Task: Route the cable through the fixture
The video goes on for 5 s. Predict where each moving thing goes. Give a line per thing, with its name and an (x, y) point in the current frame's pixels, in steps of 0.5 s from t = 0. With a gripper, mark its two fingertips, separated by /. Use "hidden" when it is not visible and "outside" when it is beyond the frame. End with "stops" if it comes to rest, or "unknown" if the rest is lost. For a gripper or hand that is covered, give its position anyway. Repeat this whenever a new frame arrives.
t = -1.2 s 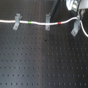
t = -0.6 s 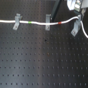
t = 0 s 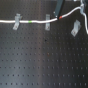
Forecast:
white cable with colored bands: (48, 21) (48, 23) (48, 24) (47, 25) (47, 25) (46, 26) (46, 26) (46, 26) (46, 25) (46, 25) (46, 25)
robot gripper: (82, 13)/(84, 13) (81, 13)/(83, 12) (78, 14)/(80, 14) (74, 15)/(76, 15) (71, 16)/(73, 16) (70, 18)/(72, 18) (69, 20)/(71, 20) (69, 21)/(71, 21) (70, 22)/(72, 22) (71, 23)/(73, 23) (71, 23)/(73, 23)

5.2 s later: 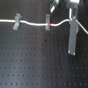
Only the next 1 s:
robot gripper: (71, 23)/(73, 24) (69, 24)/(71, 24) (68, 24)/(70, 24)

